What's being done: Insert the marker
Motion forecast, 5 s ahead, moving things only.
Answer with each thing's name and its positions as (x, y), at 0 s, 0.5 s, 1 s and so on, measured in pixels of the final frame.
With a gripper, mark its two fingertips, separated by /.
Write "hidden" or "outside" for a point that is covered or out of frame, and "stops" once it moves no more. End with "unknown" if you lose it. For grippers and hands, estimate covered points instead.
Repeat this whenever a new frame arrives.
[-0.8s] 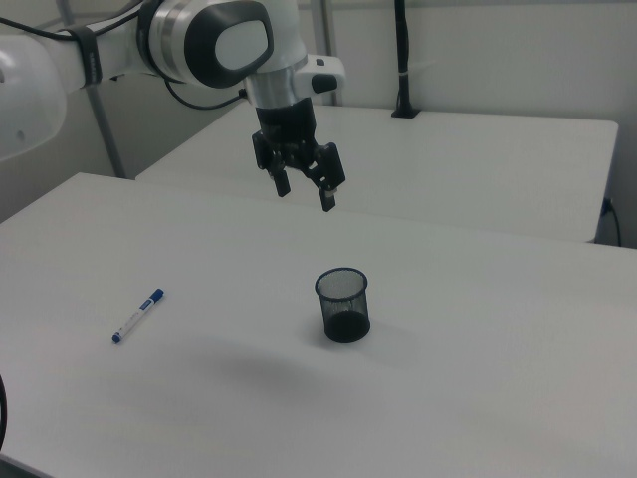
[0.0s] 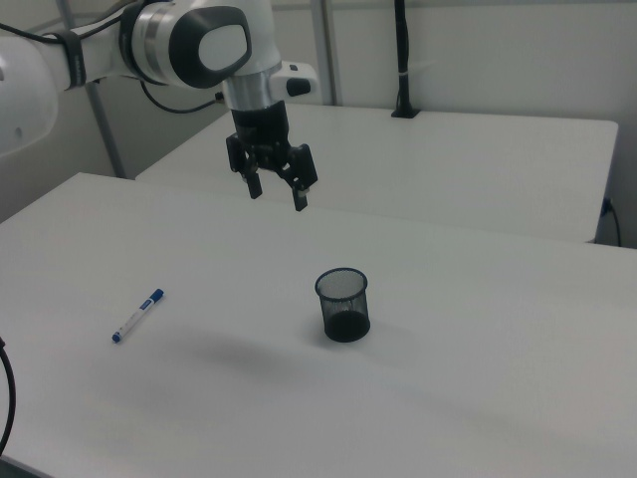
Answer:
blue and white marker: (138, 316) (138, 316) (138, 316) (138, 316) (138, 316) (139, 314) (144, 308) (218, 239) (317, 214) (329, 238) (340, 263)
gripper: (301, 208)/(260, 197) (232, 221)/(194, 215) (175, 261)/(143, 257) (161, 287)/(137, 284) (160, 297)/(143, 295) (160, 303)/(149, 302) (159, 295)/(152, 294) (236, 218)/(229, 217) (337, 186)/(330, 184) (360, 210)/(353, 207) (362, 242)/(355, 240)

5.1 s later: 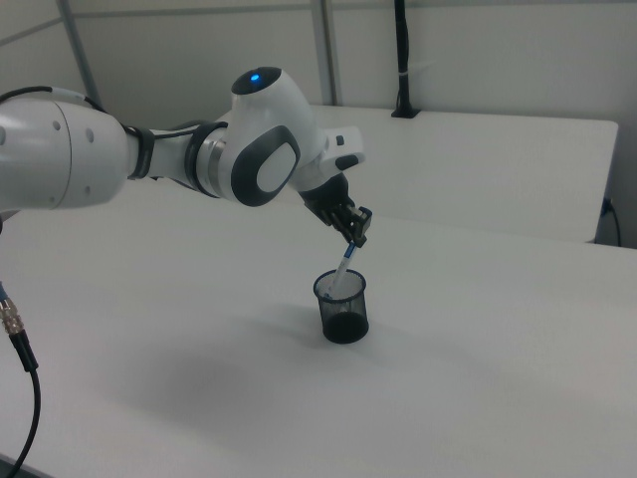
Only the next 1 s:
blue and white marker: (342, 267) (334, 300) (333, 301)
gripper: (363, 243)/(355, 240) (370, 241)/(345, 232) (302, 226)/(264, 213)

